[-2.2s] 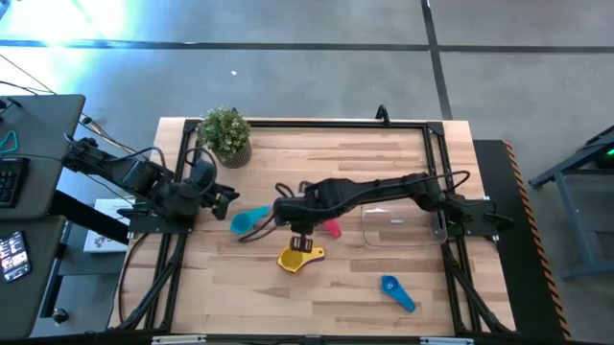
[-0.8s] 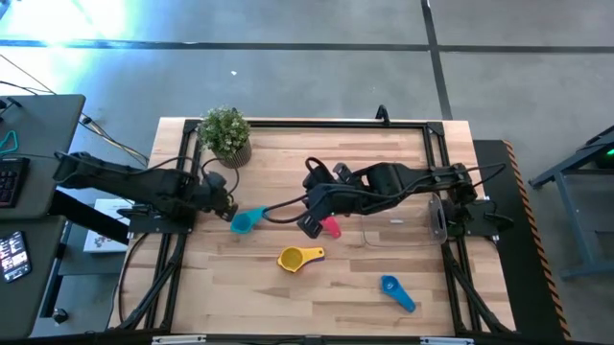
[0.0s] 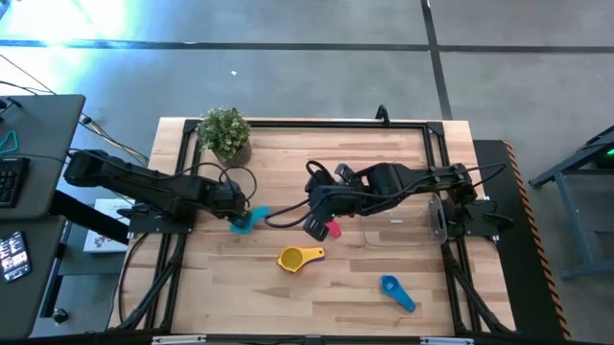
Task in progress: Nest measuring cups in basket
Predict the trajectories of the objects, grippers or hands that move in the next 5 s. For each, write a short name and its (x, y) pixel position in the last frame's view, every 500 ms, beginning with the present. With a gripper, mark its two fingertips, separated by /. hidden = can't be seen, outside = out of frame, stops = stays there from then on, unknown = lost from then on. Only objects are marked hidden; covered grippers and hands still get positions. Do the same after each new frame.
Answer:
teal measuring cup: (248, 219) (249, 219) (250, 219) (267, 225) (286, 231) (292, 240) (296, 249) (300, 258) stops
robot's left gripper: (234, 212)/(239, 215) (236, 215)/(241, 218) (239, 217)/(240, 217) (263, 222)/(264, 222) (279, 226)/(279, 226) (288, 234)/(288, 235) (291, 252)/(291, 252) (291, 251)/(291, 252) (286, 249)/(286, 250) (284, 251)/(285, 255) (284, 248)/(286, 255)
robot's right gripper: (310, 205)/(313, 200) (310, 205)/(313, 201) (310, 205)/(313, 201) (309, 190)/(312, 186) (297, 158)/(302, 154) (298, 152)/(303, 148) (297, 156)/(301, 152) stops

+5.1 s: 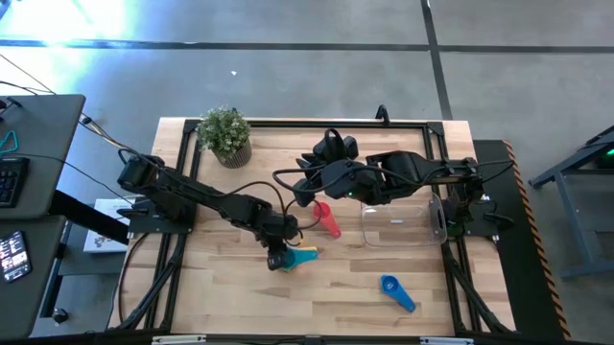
robot's left gripper: (283, 248)/(285, 254) (282, 244)/(284, 250) (282, 236)/(284, 243) (287, 245)/(288, 253) (276, 233)/(277, 241) (262, 216)/(263, 223) (247, 203)/(249, 210) stops
robot's right gripper: (297, 160)/(302, 157) (300, 163)/(304, 159) (301, 167)/(305, 163) (301, 180)/(304, 176) (315, 214)/(319, 210) (309, 252)/(313, 248) (307, 272)/(310, 268) (307, 272)/(310, 269) (308, 262)/(312, 258) (310, 256)/(314, 253) (315, 215)/(318, 211)

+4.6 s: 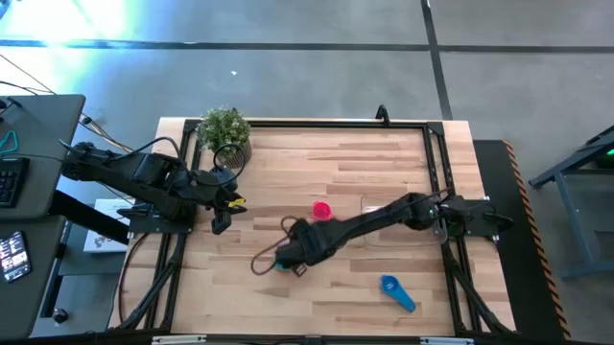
robot's left gripper: (245, 201)/(247, 209) (245, 200)/(247, 208) (246, 195)/(248, 202) (247, 186)/(250, 192) (246, 179)/(250, 185) (245, 173)/(249, 179) (245, 169)/(249, 174) stops
robot's right gripper: (312, 247)/(316, 244) (316, 206)/(319, 203) (321, 176)/(323, 172) (325, 173)/(327, 169) (324, 184)/(326, 180) (323, 191)/(325, 185) (318, 199)/(320, 193) (322, 207)/(324, 200) (323, 204)/(324, 201) (321, 200)/(322, 200) (309, 201)/(309, 200)

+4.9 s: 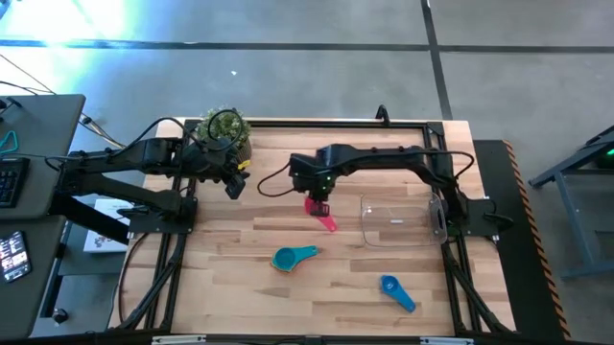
pink measuring cup: (319, 213) (303, 223) (299, 241) (299, 245) (301, 245) (304, 243) (314, 226) (318, 215) stops
robot's left gripper: (245, 168)/(249, 173) (245, 180)/(249, 185) (241, 193)/(243, 199) (240, 193)/(243, 198) (241, 190)/(244, 196) (246, 201)/(249, 207) (243, 225)/(246, 231) (254, 240)/(257, 247) (260, 250)/(264, 256) (264, 253)/(268, 259) (271, 253)/(276, 259)
robot's right gripper: (313, 200)/(313, 200) (294, 212)/(294, 212) (288, 231)/(288, 231) (285, 236)/(285, 236) (287, 242)/(287, 242) (293, 233)/(293, 233) (308, 209)/(308, 209) (310, 200)/(310, 200) stops

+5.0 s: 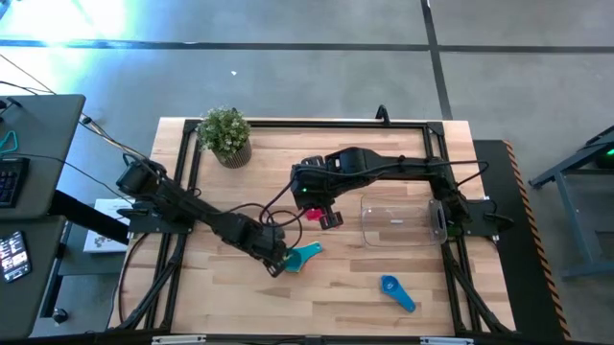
pink measuring cup: (318, 214) (318, 214) (319, 216) (315, 231) (317, 239) (319, 251) (314, 264) (316, 259) (319, 254) (327, 224) (336, 195)
robot's left gripper: (271, 253)/(276, 259) (283, 251)/(287, 256) (275, 236)/(279, 242) (266, 223)/(269, 227) (255, 207)/(258, 210) (257, 203)/(261, 206) (260, 205)/(264, 207) (259, 205)/(263, 207) (261, 214)/(265, 216) (269, 243)/(275, 247) (277, 254)/(283, 257)
robot's right gripper: (311, 200)/(311, 200) (311, 200)/(311, 200) (312, 202)/(312, 202) (303, 219)/(303, 219) (302, 232)/(302, 232) (301, 247)/(301, 247) (301, 254)/(301, 254) (301, 242)/(301, 242) (308, 245)/(308, 245) (317, 216)/(317, 216) (325, 182)/(325, 182)

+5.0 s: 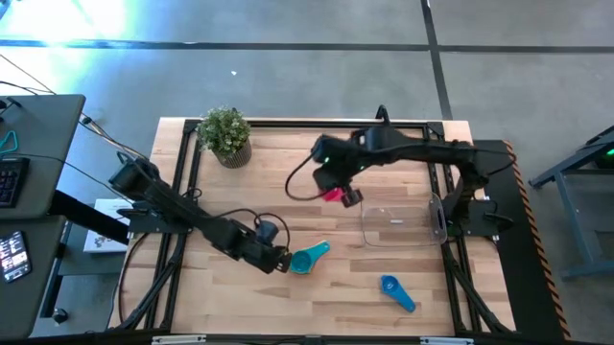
teal measuring cup: (308, 257) (309, 257) (325, 258) (328, 258) (331, 259) (333, 259) hidden hidden hidden hidden hidden
yellow measuring cup stack: (308, 259) (309, 259) (325, 260) (328, 260) (331, 260) (333, 261) hidden hidden hidden hidden hidden
pink measuring cup: (336, 195) (344, 171) (347, 168) (344, 194) (341, 221) (338, 241) (335, 251) (334, 259) stops
robot's left gripper: (277, 254)/(283, 257) (281, 260)/(287, 262) (298, 255)/(304, 257) (301, 250)/(307, 252) (298, 232)/(303, 235) (284, 217)/(287, 220) (279, 213)/(283, 215) stops
robot's right gripper: (325, 182)/(325, 182) (337, 157)/(337, 157) (341, 154)/(341, 154) (341, 163)/(341, 163) (326, 209)/(326, 209) (320, 238)/(320, 238) (319, 254)/(319, 254) (320, 258)/(320, 258) stops

